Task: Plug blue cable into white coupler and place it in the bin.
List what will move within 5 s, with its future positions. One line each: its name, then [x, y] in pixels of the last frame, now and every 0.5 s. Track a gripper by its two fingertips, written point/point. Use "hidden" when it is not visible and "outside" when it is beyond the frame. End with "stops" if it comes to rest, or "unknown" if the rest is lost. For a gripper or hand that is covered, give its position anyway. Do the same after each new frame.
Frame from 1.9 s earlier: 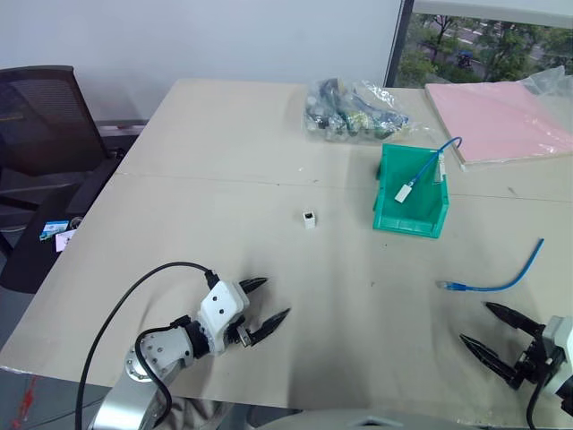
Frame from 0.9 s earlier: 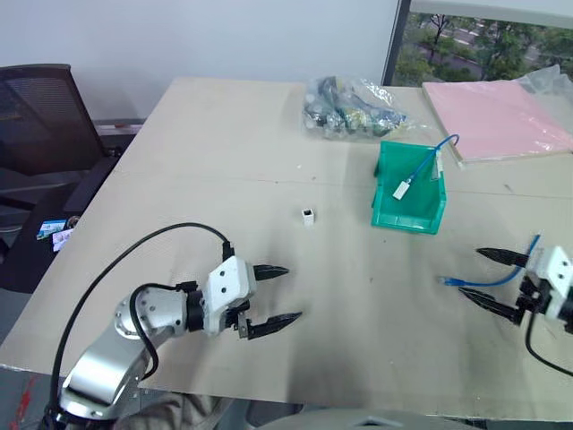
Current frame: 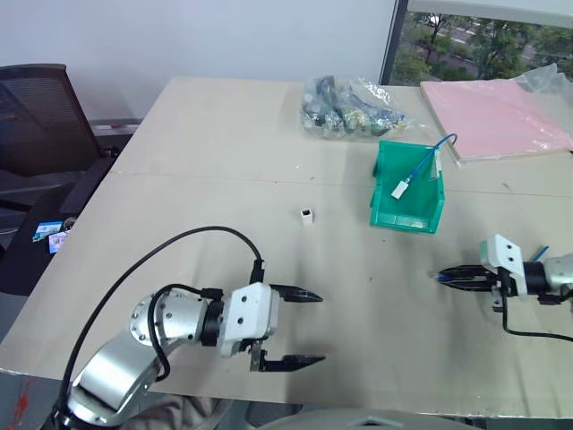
blue network cable: [499, 279] [419, 263] [416, 260] [414, 259] [415, 256] [421, 229] [428, 230] [432, 228] [439, 224] [454, 221] [466, 220]
left gripper: [323, 300]/[326, 357] [311, 233]/[316, 271] [345, 243]/[347, 280] [362, 250]/[364, 279] [372, 259]/[372, 265] [387, 240]/[385, 244] [394, 243]/[392, 247] [395, 245]/[393, 250] [353, 204]/[366, 217] [301, 197]/[326, 209] [292, 209]/[321, 219]
right gripper: [438, 273]/[438, 280] [360, 246]/[360, 277] [409, 259]/[398, 297] [431, 263]/[413, 304] [427, 264]/[410, 301] [405, 248]/[393, 265] [398, 235]/[392, 241] [395, 231]/[391, 235] [401, 228]/[398, 232] [415, 224]/[412, 228] [426, 224]/[423, 228]

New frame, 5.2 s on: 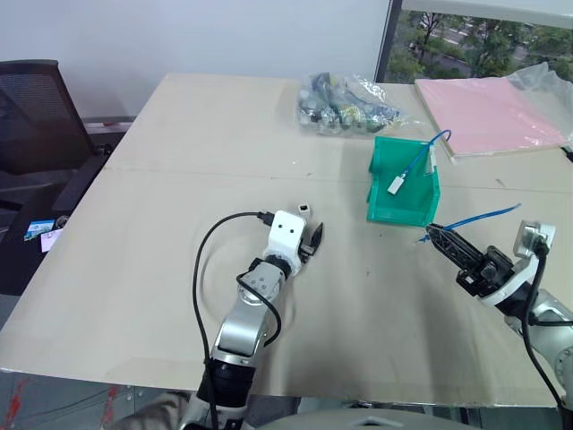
blue network cable: [469, 219] [474, 214] [466, 214] [438, 206] [416, 201] [395, 195] [389, 194] [381, 193] [379, 195] [381, 199] [381, 202]
white coupler: [304, 212] [305, 212] [315, 219] [345, 248] [353, 256] [360, 264] [358, 264] [357, 264] [356, 265] stops
left gripper: [294, 213]/[322, 222] [297, 206]/[322, 211] [313, 214]/[326, 219] [349, 242]/[354, 257] [357, 250]/[358, 266] [364, 259]/[363, 275] [362, 259]/[361, 275] [361, 260]/[360, 276] [360, 260]/[360, 276] [358, 261]/[358, 277] [356, 262]/[356, 278]
right gripper: [430, 224]/[426, 228] [433, 219]/[429, 222] [424, 221]/[420, 225] [392, 231]/[388, 238] [376, 241]/[375, 249] [361, 250]/[363, 260] [357, 251]/[358, 260] [353, 253]/[354, 262] [352, 254]/[353, 263] [350, 255]/[351, 264] [347, 256]/[348, 265]

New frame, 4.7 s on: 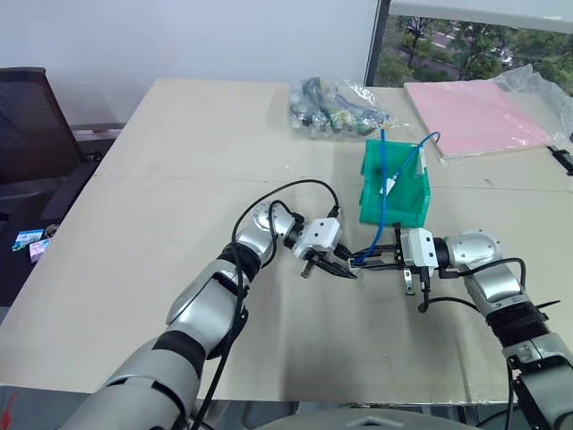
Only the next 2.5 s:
blue network cable: [382, 201] [381, 202] [376, 203] [382, 184] [389, 164] [397, 150]
white coupler: [354, 266] [351, 267] [347, 265] [356, 234] [365, 202] [376, 183]
left gripper: [357, 262]/[357, 278] [355, 262]/[355, 279] [352, 257]/[341, 297] [345, 224]/[349, 258] [337, 191]/[357, 220] [330, 167]/[362, 192]
right gripper: [349, 255]/[350, 264] [346, 256]/[347, 265] [343, 255]/[344, 265] [359, 212]/[358, 219] [375, 169]/[373, 174] [404, 132]/[398, 135]

